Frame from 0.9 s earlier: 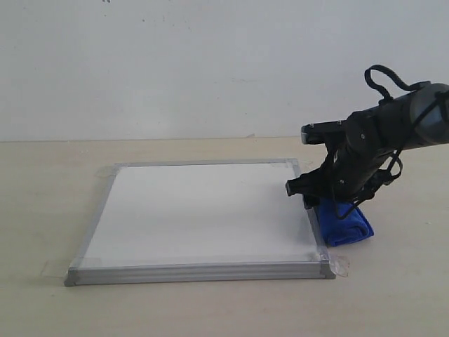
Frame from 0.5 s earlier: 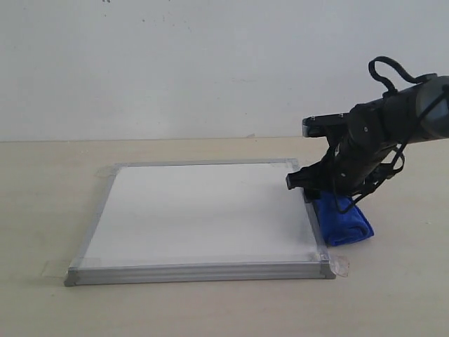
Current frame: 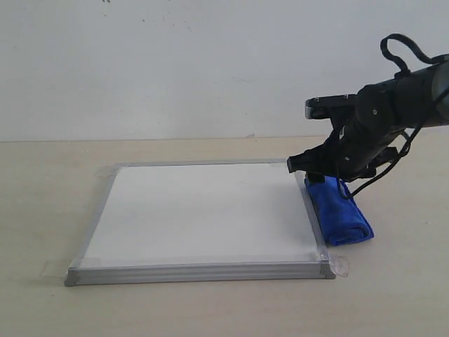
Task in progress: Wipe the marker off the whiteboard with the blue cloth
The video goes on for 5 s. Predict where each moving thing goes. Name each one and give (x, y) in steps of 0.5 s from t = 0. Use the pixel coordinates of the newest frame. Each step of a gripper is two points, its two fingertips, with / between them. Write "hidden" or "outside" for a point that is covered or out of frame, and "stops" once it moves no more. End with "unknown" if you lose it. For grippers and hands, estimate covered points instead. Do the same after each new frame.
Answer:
robot's right gripper: (307, 182)/(340, 178) (325, 193)/(325, 193) (324, 203)/(324, 203) (326, 189)/(326, 189) (328, 193)/(328, 193) (372, 218)/(372, 218) (377, 230)/(377, 230) (416, 182)/(416, 182) outside outside outside

